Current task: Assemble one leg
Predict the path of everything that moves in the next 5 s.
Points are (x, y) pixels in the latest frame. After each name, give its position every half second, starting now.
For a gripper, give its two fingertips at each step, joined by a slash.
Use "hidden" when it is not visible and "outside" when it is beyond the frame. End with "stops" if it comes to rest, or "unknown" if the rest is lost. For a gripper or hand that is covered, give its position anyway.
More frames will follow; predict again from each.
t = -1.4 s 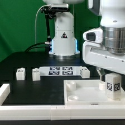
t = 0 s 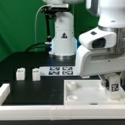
white table leg with tags: (113, 87) (114, 88) (114, 88) (114, 88) (115, 88) (115, 88) (114, 89) (114, 89) (115, 89) stops
gripper: (108, 86)/(118, 85) (110, 84)/(120, 86) (113, 85)/(120, 89) (107, 83)/outside (103, 86)/outside (107, 88)/(122, 87) (109, 87)/(120, 88) (110, 87)/(119, 90) (112, 86)/(119, 90) (107, 86)/outside (104, 89)/outside

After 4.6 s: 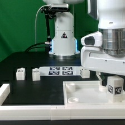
white table leg with tags: (115, 89) (115, 89) (114, 89) (114, 89) (115, 90) (115, 90) (116, 90) (116, 90) (115, 90) (115, 90) (111, 89)
white square tabletop: (95, 94) (95, 94) (95, 94) (95, 94) (96, 94) (96, 94) (96, 94) (96, 94) (95, 94) (95, 94) (92, 93)
gripper: (106, 86)/outside (104, 89)/outside (103, 91)/(124, 87) (109, 88)/(120, 88) (110, 87)/(119, 90) (113, 87)/(120, 91) (106, 87)/outside (104, 89)/outside (105, 91)/(124, 88) (109, 90)/(120, 89) (106, 88)/(117, 90)

